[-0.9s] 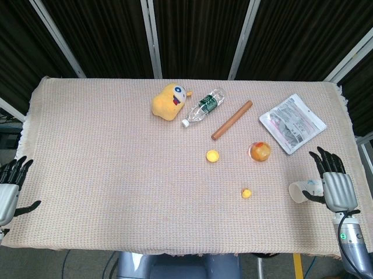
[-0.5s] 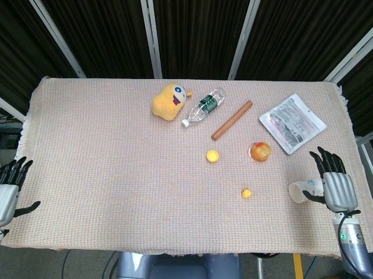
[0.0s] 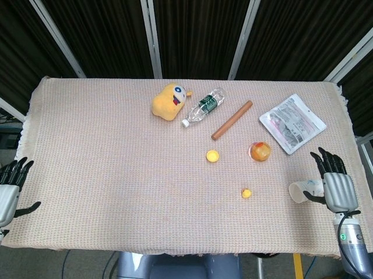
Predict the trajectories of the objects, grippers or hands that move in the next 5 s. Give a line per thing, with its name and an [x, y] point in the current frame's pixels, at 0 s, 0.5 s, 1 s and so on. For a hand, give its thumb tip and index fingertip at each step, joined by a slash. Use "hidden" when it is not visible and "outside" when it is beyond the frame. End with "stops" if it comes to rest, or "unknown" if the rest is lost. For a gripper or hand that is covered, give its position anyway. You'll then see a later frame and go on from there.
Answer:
right robot hand: [304, 191]/[311, 152] [302, 192]/[308, 154] [277, 202]/[276, 173] [238, 208]/[236, 187] [229, 201]/[228, 187] [228, 199]/[227, 185] [232, 196]/[232, 184] [236, 197]/[234, 185] [239, 198]/[238, 186] [244, 199]/[242, 188] [244, 198]/[242, 188]

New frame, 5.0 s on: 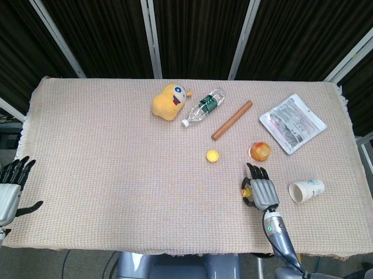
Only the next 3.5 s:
small yellow toy chick: [247, 192] [240, 182] [230, 171] [220, 162] [216, 158] [214, 158] stops
left robot hand: [43, 202]/[36, 160] [43, 201]/[36, 159] [45, 201]/[39, 159] [47, 200]/[41, 159] [49, 200]/[43, 159] stops
right robot hand: [244, 198]/[242, 188] [237, 187]/[236, 178] [227, 176]/[225, 168] [218, 168]/[216, 159] [215, 164]/[212, 155] [213, 163]/[210, 154] [210, 163]/[206, 152] [211, 167]/[204, 139]

